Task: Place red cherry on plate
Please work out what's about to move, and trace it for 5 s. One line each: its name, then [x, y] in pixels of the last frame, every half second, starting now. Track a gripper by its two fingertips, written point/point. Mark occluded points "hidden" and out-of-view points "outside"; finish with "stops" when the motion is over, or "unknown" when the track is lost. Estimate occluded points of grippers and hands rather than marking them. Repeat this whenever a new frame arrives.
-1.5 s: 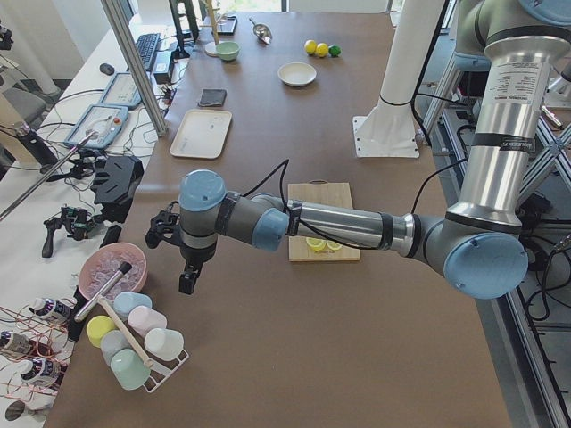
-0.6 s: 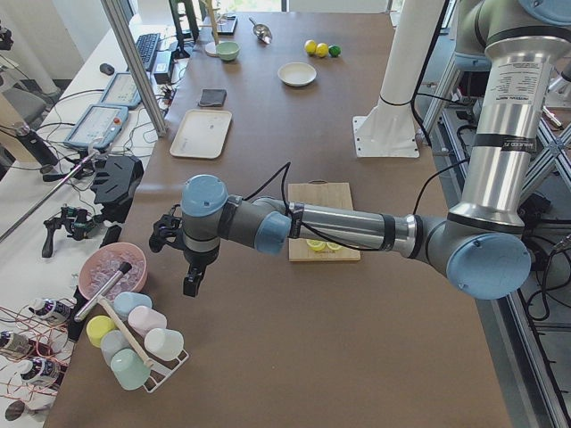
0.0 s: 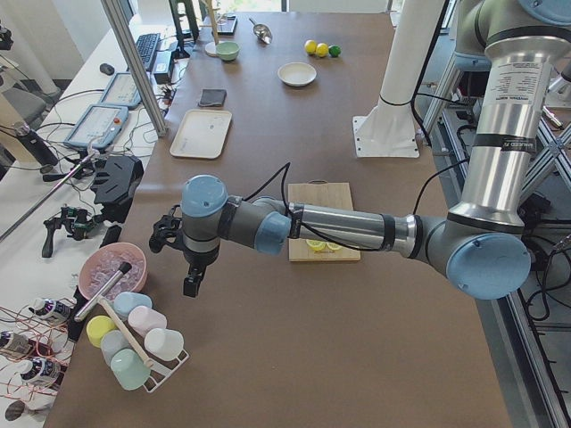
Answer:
robot's right gripper: [268, 4]/outside [268, 4]/outside [267, 4]/outside [266, 17]/[266, 10] [273, 39]/[274, 33] [280, 48]/[281, 43] [289, 66]/[287, 59] [291, 70]/[289, 63] [292, 70]/[290, 64] stops

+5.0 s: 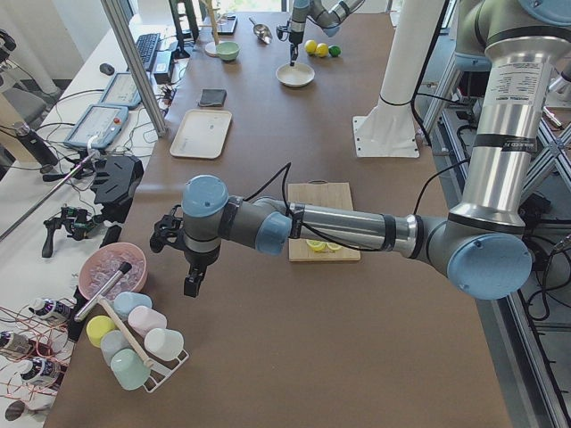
cream round plate: [295, 74] [288, 73] [281, 71] [277, 87] [276, 111] [274, 123] [272, 129] stops
robot's left gripper: [194, 293]/[206, 263] [194, 292]/[206, 262] [190, 276]/[205, 248] [192, 257]/[206, 230] [215, 219]/[221, 192] [250, 200]/[257, 176] [260, 191]/[268, 169] [268, 190]/[277, 168] [283, 202]/[292, 182] [299, 213]/[308, 196] [307, 215]/[315, 201]
robot's right gripper: [291, 69]/[290, 68] [290, 62]/[289, 62] [279, 58]/[279, 58] [270, 81]/[270, 81] [275, 107]/[275, 106] [273, 117]/[273, 116] [270, 120]/[270, 120] [271, 123]/[271, 122] [266, 116]/[267, 111] [252, 91]/[256, 87] [246, 77]/[250, 73]

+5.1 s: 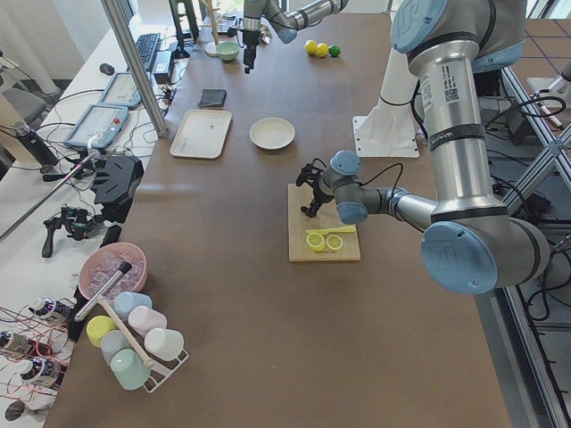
pair of dark red cherries: [308, 211] [307, 212] [306, 212] [305, 212] [293, 184] [279, 155] [269, 132] [269, 134] stops
robot's left gripper: [307, 216]/[315, 203] [308, 218]/[314, 207] [309, 216]/[312, 212] [308, 213]/[309, 212] [291, 190]/[292, 188] [273, 146]/[274, 145] [270, 134]/[271, 132] [269, 136]/[271, 132] [244, 140]/[251, 125] [178, 179]/[191, 162] [158, 221]/[172, 202]
robot's right gripper: [246, 77]/[250, 72] [246, 76]/[250, 72] [245, 76]/[250, 72] [245, 73]/[250, 69] [248, 69]/[253, 64] [248, 69]/[253, 64] [247, 68]/[252, 63] [245, 65]/[250, 61] [245, 64]/[250, 59] [245, 53]/[249, 46] [253, 44]/[254, 36]

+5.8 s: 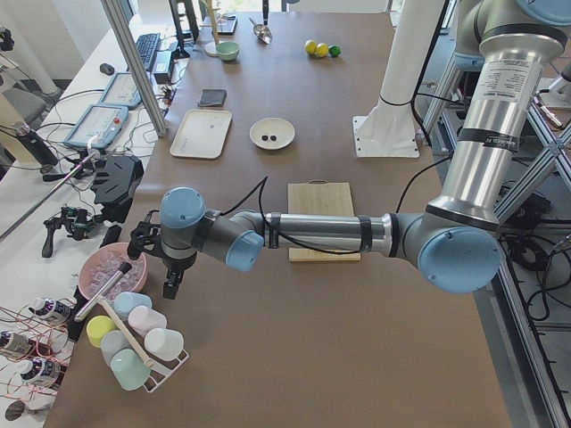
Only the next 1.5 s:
robot's left gripper: [171, 294]/[182, 263] [194, 289]/[202, 256] [204, 294]/[210, 262] [204, 294]/[211, 262]
robot's right gripper: [265, 28]/[265, 21] [273, 18]/[273, 11] stops

